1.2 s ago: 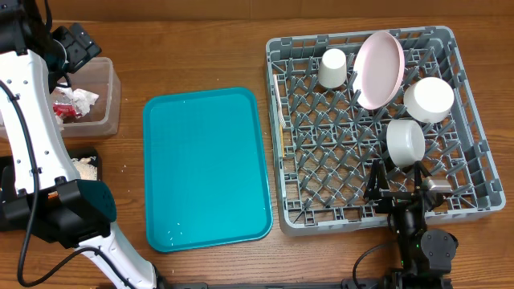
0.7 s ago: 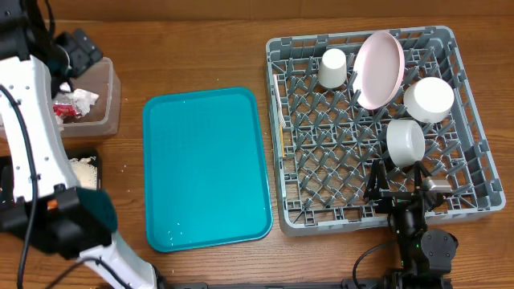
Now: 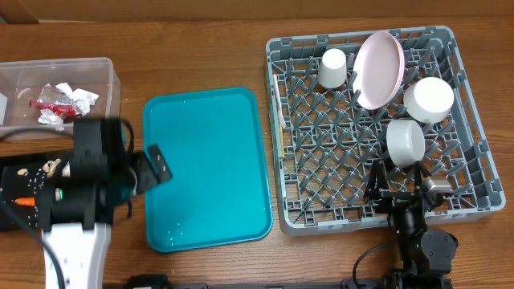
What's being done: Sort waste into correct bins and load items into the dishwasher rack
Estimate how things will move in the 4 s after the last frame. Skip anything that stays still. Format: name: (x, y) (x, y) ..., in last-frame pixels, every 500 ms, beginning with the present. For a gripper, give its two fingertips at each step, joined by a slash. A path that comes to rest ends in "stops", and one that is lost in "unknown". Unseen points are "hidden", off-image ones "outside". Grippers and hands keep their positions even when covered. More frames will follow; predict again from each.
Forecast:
robot's left gripper: (117, 188)/(159, 166) (127, 214)/(166, 194) (141, 171)/(182, 170) (139, 169)/(179, 167) (136, 171)/(176, 168) stops

